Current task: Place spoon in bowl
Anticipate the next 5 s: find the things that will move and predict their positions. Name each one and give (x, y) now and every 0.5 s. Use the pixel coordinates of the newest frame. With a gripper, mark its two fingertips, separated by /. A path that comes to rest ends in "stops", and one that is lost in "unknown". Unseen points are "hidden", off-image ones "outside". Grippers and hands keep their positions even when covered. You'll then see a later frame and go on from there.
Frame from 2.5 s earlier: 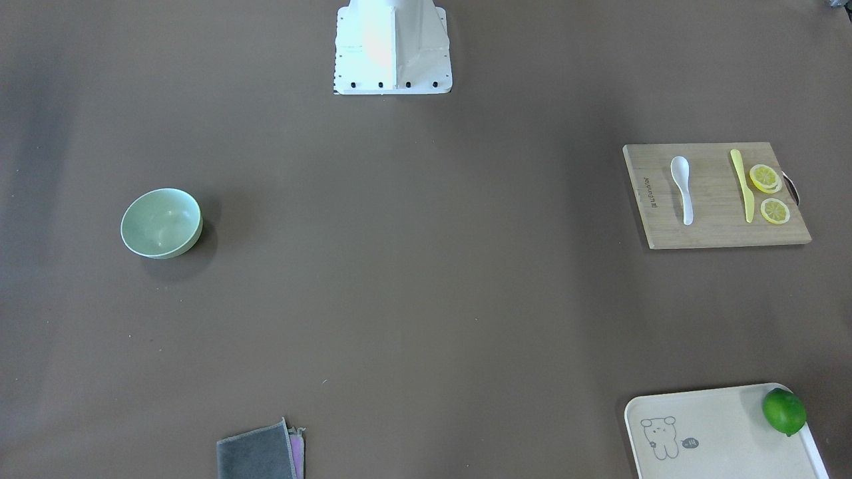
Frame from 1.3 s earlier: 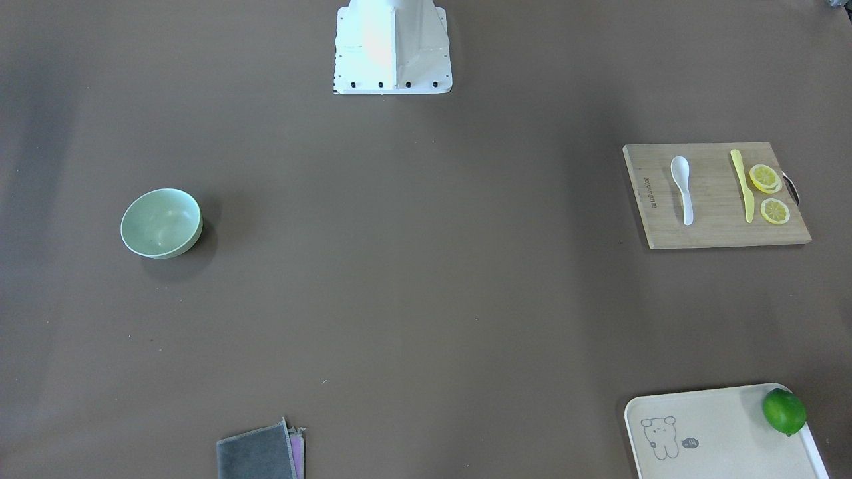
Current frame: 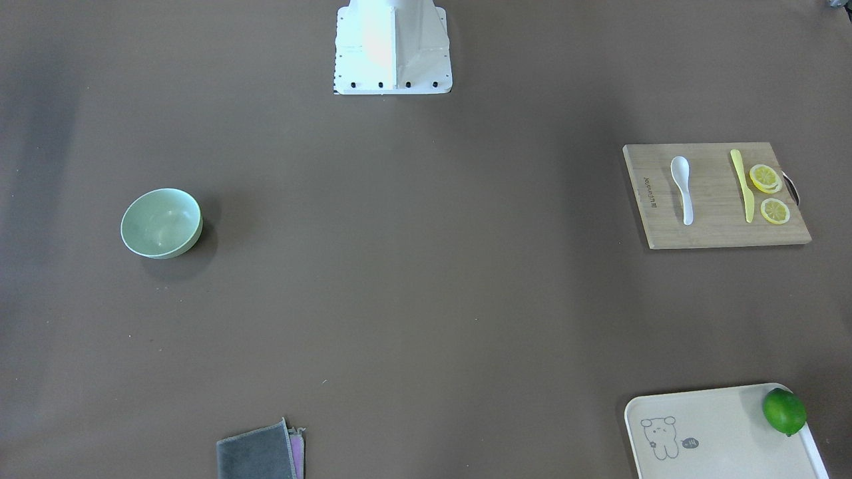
pale green bowl: (161, 224) (161, 224) (161, 224) (161, 224) (161, 224) (163, 224) (173, 224) (203, 220) (294, 199) (366, 184) (384, 182)
robot's left gripper: outside outside outside/(824, 193) outside/(819, 198) outside/(820, 206) outside/(821, 213) outside/(821, 216) outside/(805, 216) (770, 226)/(725, 221) (720, 221)/(681, 214) (705, 216)/(671, 209)
robot's right gripper: outside outside (38, 190)/outside (117, 218)/(67, 226) (137, 239)/(92, 245) (140, 240)/(105, 245) (130, 239)/(127, 240) (171, 224)/(169, 225) (284, 200)/(282, 200) (337, 187)/(335, 187) (353, 184)/(351, 184)

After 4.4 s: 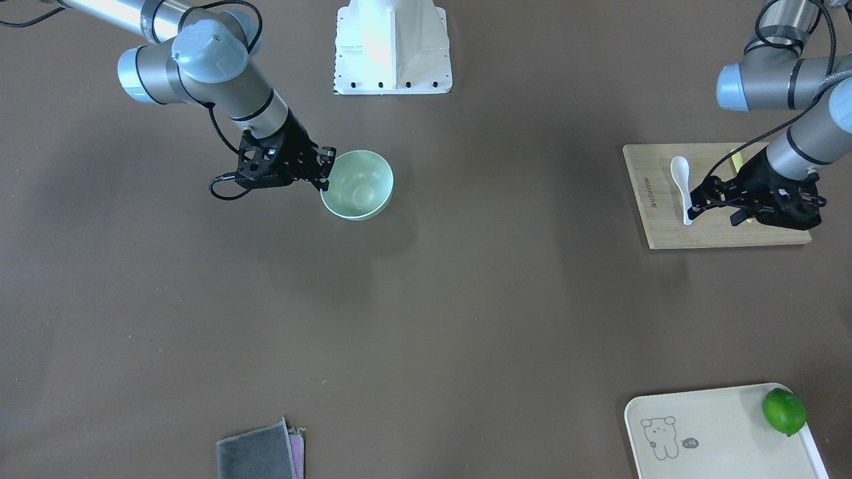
pale green bowl: (357, 185) (383, 182) stops
white spoon: (683, 188) (683, 188) (683, 188) (682, 185) (675, 182) (582, 181) (489, 181) (396, 180) (391, 188) (389, 196) (387, 201)
robot's left gripper: (730, 223)/(690, 217) (709, 217)/(672, 210) (699, 212)/(668, 206) (688, 209)/(675, 206) (679, 201)/(671, 199) (613, 195)/(606, 193) (473, 193)/(465, 191) (398, 194)/(389, 192) (433, 202)/(389, 193) (572, 234)/(525, 219) (757, 228)/(708, 209)
robot's right gripper: (326, 188)/(325, 189) (351, 185)/(350, 185) (355, 184)/(352, 184) (369, 179)/(339, 182) (367, 173)/(323, 177) (307, 179)/(261, 182) (204, 198)/(154, 204) (156, 202)/(105, 208) (143, 201)/(92, 205) (93, 202)/(39, 208) outside

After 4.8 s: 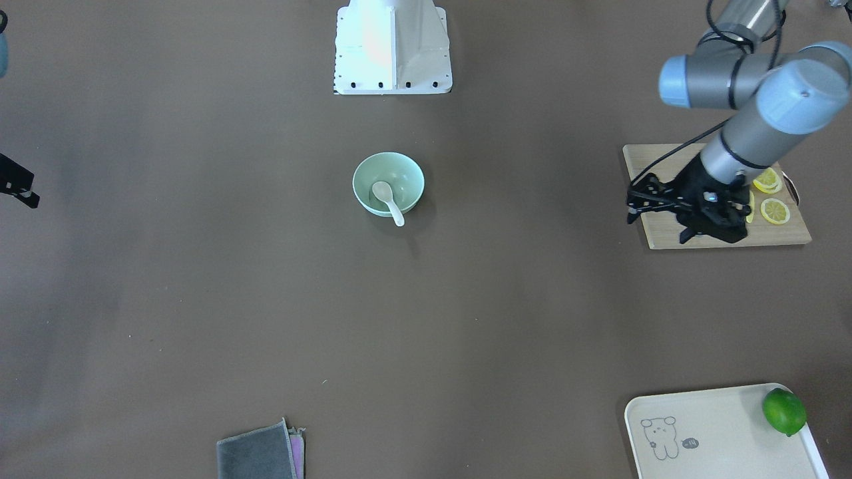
robot's left gripper: (674, 240)/(627, 221) (823, 201)/(774, 184) outside/(806, 170) outside/(815, 163) outside/(816, 164) outside/(824, 155) outside/(826, 154) outside/(827, 156) outside/(837, 164) stops
robot's right gripper: (37, 203)/outside outside outside outside outside outside outside stops

